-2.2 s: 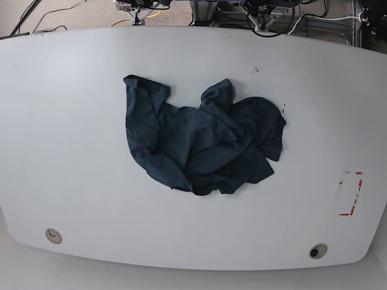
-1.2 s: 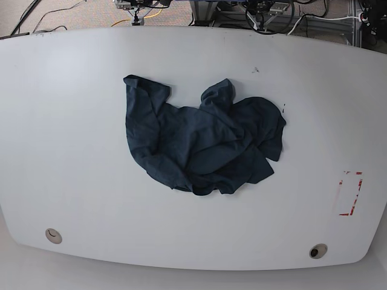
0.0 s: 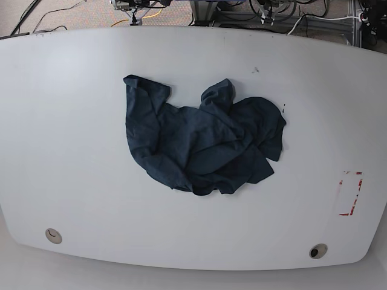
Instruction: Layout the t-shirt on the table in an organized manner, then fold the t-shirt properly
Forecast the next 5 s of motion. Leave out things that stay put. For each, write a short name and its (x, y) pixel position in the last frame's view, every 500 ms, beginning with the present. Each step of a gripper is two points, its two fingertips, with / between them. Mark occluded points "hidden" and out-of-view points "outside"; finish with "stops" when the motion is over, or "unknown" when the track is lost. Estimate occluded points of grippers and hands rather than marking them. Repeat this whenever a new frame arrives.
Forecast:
robot's left gripper: (263, 0)/(263, 0) (262, 5)/(262, 5) (262, 8)/(261, 8) (262, 5)/(261, 5) outside (275, 1)/(275, 1) outside outside outside (308, 4)/(307, 4) (315, 22)/(314, 22)
robot's right gripper: (142, 0)/(142, 0) (148, 7)/(147, 7) (147, 4)/(146, 4) outside (143, 1)/(142, 1) outside outside outside outside outside (128, 9)/(128, 9)

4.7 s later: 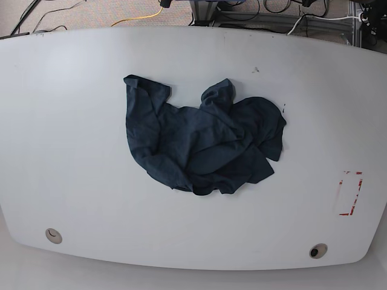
robot's left gripper: (308, 8)/(307, 8) (314, 34)/(313, 34) (316, 63)/(315, 62) (318, 82)/(317, 82) (327, 97)/(308, 95) (323, 102)/(301, 100) (324, 105)/(302, 102) stops
robot's right gripper: outside (127, 18)/(126, 18) (122, 52)/(121, 52) (123, 80)/(121, 81) (140, 96)/(126, 98) (147, 92)/(133, 97) (143, 93)/(130, 98) (143, 85)/(130, 90) (142, 90)/(130, 94) (144, 83)/(131, 88) (144, 79)/(131, 84)

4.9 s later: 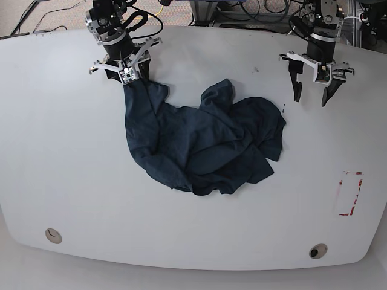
robot's left gripper: (322, 106)/(299, 102) (322, 105)/(300, 101) (318, 105)/(295, 100) (318, 108)/(295, 104) (318, 107)/(295, 103) (318, 107)/(295, 103) (318, 107)/(295, 103) (318, 108)/(296, 104) (318, 111)/(296, 107) (314, 115)/(294, 112) (300, 121)/(281, 116)
robot's right gripper: (144, 82)/(131, 86) (143, 78)/(130, 82) (140, 79)/(128, 84) (135, 82)/(122, 88) (121, 87)/(109, 92) (121, 91)/(108, 96) (121, 94)/(109, 99) (119, 95)/(113, 97) (116, 100)/(115, 100) (121, 102)/(120, 102) (122, 99)/(121, 99)

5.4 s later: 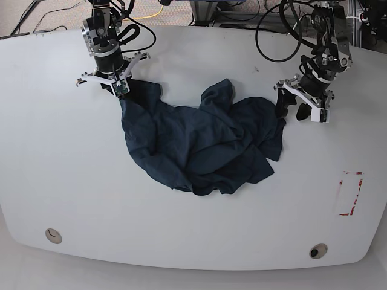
dark blue t-shirt: (201, 139) (201, 139) (201, 139) (202, 139) (202, 140) (205, 151) (210, 168) (215, 185) (220, 206) (220, 232) (216, 244)
robot's left gripper: (298, 121)/(280, 119) (286, 121)/(269, 119) (276, 127)/(260, 125) (269, 125)/(268, 125) (279, 146)/(279, 146) (302, 173)/(301, 173) (320, 208)/(319, 207) (328, 234)/(328, 234) (359, 256)/(358, 256) (381, 289)/(381, 289) outside
robot's right gripper: (121, 99)/(120, 99) (121, 99)/(121, 99) (121, 99)/(121, 99) (120, 99)/(119, 99) (107, 116)/(107, 116) (100, 142)/(100, 142) (87, 175)/(86, 175) (69, 207)/(68, 207) (54, 229)/(53, 229) (39, 263)/(38, 263) (28, 287)/(27, 287)

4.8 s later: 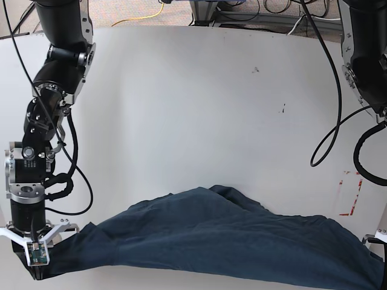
dark blue t-shirt: (216, 243) (216, 246) (216, 249) (216, 253) (220, 225) (218, 194) (212, 164) (208, 149) (210, 139) (212, 132) (213, 131)
robot's left gripper: outside outside outside outside outside (349, 258)/(348, 258) (349, 191)/(348, 191) (349, 135)/(348, 135) (349, 106)/(349, 106) (349, 91)/(347, 90) (365, 92)/(343, 84)
robot's right gripper: (34, 275)/(33, 275) outside outside outside (40, 263)/(39, 263) (57, 209)/(56, 209) (78, 161)/(77, 162) (90, 124)/(90, 124) (95, 98)/(94, 98) (100, 81)/(96, 82) (106, 77)/(85, 81)

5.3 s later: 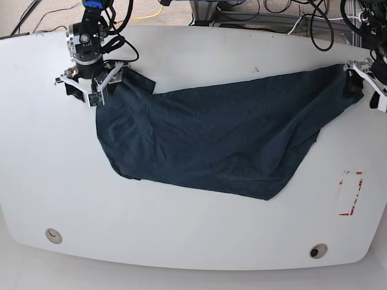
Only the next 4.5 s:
robot's left gripper: (370, 107)/(347, 101) outside/(371, 113) (383, 107)/(362, 109) (384, 108)/(362, 110) (383, 106)/(362, 108) (383, 104)/(362, 106) (383, 104)/(362, 106) (383, 105)/(361, 106) (377, 104)/(355, 105) (378, 88)/(356, 84)
robot's right gripper: (107, 96)/(85, 99) (105, 129)/(83, 134) (102, 162)/(83, 165) (107, 160)/(90, 161) (123, 157)/(107, 159) (128, 157)/(112, 159) (114, 164)/(98, 166) (107, 149)/(91, 151) (123, 146)/(107, 147) (121, 144)/(115, 145)

